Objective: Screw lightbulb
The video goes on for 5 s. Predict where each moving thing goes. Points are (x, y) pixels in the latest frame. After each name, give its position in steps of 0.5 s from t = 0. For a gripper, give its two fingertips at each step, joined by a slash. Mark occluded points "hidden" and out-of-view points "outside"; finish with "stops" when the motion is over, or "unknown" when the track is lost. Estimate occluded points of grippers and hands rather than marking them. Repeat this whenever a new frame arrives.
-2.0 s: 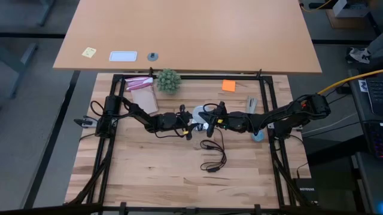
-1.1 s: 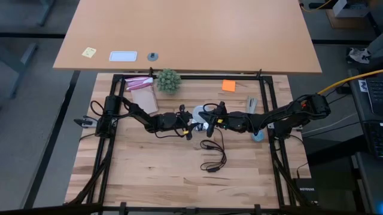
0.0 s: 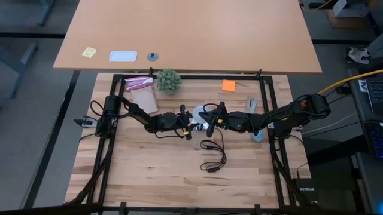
black power cord: (214, 153) (214, 153) (214, 153) (214, 153) (214, 153) (214, 153) (214, 153) (214, 153) (214, 153) (214, 153) (222, 153)
robot's right gripper: (199, 113)/(199, 112) (199, 113)/(199, 112) (199, 113)/(199, 112) (199, 113)/(199, 112) (199, 113)/(199, 113) (199, 113)/(199, 113) (199, 112)/(200, 112) (203, 111)/(203, 111) (210, 134)/(210, 133) (215, 139)/(215, 138) (222, 142)/(222, 141)

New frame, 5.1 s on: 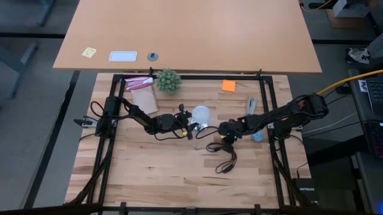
black power cord: (223, 153) (232, 146) (232, 147) (232, 147) (232, 147) (232, 147) (232, 147) (232, 147) (232, 146) (232, 143) (232, 140)
robot's right gripper: (222, 140)/(222, 140) (223, 123)/(223, 123) (218, 121)/(219, 120) (223, 116)/(224, 115) (225, 114)/(225, 113) (213, 130)/(213, 130) (215, 132)/(215, 132) (216, 127)/(216, 126) (215, 129)/(215, 129) (215, 126)/(215, 125) (218, 119)/(219, 119)

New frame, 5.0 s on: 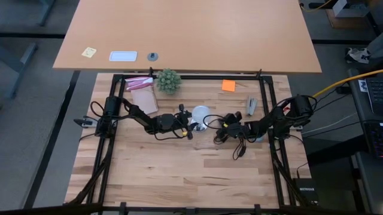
black power cord: (232, 140) (232, 139) (232, 139) (232, 138) (230, 132) (228, 125) (230, 128) stops
robot's right gripper: (218, 119)/(219, 119) (219, 112)/(220, 112) (211, 126)/(212, 126) (215, 126)/(216, 125) (213, 117)/(213, 117) (209, 113)/(209, 112) (209, 112)/(209, 112) (209, 133)/(209, 133) (207, 140)/(207, 139) (202, 141)/(202, 141) (205, 137)/(205, 137)

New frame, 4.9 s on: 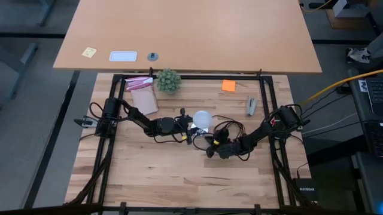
black power cord: (230, 128) (230, 128) (230, 128) (230, 128) (230, 128) (230, 128) (230, 128) (230, 127) (229, 123) stops
robot's right gripper: (205, 137)/(205, 137) (204, 138)/(204, 138) (205, 136)/(206, 135) (204, 138)/(205, 137) (204, 137)/(204, 137) (205, 133)/(206, 133) (204, 139)/(204, 138) (205, 136)/(205, 135) (205, 132)/(206, 132) (208, 128)/(208, 127) (205, 135)/(205, 135)

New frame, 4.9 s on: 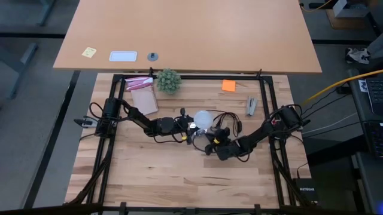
black power cord: (227, 121) (227, 121) (223, 118) (216, 110) (212, 106) (212, 106) (211, 106) (198, 104) (189, 103) stops
robot's right gripper: (205, 133)/(206, 133) (203, 138)/(203, 137) (206, 131)/(207, 130) (207, 128)/(208, 127) (204, 137)/(204, 136) (201, 138)/(201, 138) (203, 134)/(203, 134) (206, 130)/(206, 130) (207, 128)/(208, 128) (205, 128)/(206, 127) (198, 139)/(198, 138)

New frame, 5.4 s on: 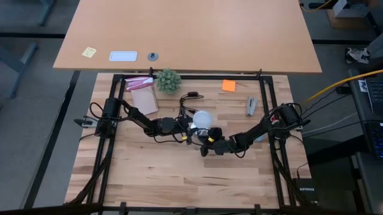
black power cord: (189, 103) (189, 103) (188, 103) (184, 106) (178, 113) (177, 113) (177, 114) (176, 117) (174, 141) (173, 148) (173, 149)
robot's right gripper: (198, 137)/(198, 137) (198, 137)/(199, 137) (201, 135)/(201, 134) (203, 130)/(204, 130) (205, 127)/(205, 127) (202, 138)/(203, 138) (204, 140)/(204, 139) (206, 135)/(207, 134) (208, 126)/(209, 125) (206, 128)/(207, 128) (202, 140)/(202, 139)

